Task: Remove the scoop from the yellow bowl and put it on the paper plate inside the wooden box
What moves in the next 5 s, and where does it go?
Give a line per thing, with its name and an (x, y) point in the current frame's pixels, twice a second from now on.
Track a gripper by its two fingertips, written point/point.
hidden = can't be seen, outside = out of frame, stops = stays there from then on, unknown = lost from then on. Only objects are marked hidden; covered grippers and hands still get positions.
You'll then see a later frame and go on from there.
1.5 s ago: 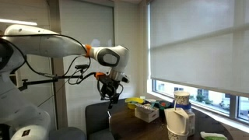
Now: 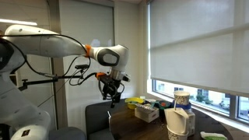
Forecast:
teal scoop: (133, 103) (133, 103) (133, 103) (133, 103) (133, 103) (133, 103) (133, 101) (134, 98) (139, 92) (142, 99) (142, 104)
gripper: (112, 108)/(105, 101) (126, 101)/(118, 97) (132, 100)/(124, 97) (133, 100)/(125, 97) (134, 101)/(128, 98) (132, 102)/(127, 99) (131, 103)/(129, 102) (132, 100)/(130, 99) (136, 92)/(134, 91) (138, 100)/(136, 99) (140, 104)/(136, 100)

